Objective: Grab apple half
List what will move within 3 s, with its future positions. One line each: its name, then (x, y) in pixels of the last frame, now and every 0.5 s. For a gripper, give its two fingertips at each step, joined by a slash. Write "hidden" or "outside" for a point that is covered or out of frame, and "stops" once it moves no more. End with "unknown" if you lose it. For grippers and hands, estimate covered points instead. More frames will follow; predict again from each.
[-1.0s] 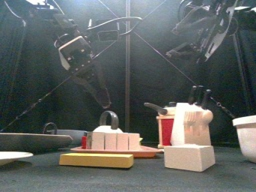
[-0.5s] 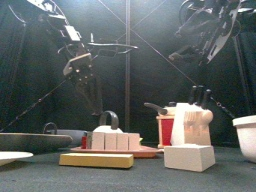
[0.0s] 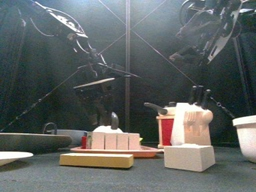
left gripper: (94, 125)/(108, 127) (90, 135)/(111, 136) (86, 141)/(110, 142) (86, 141)/(107, 142) (86, 137)/(108, 138) (85, 141)/(105, 142) (83, 142)/(100, 144)

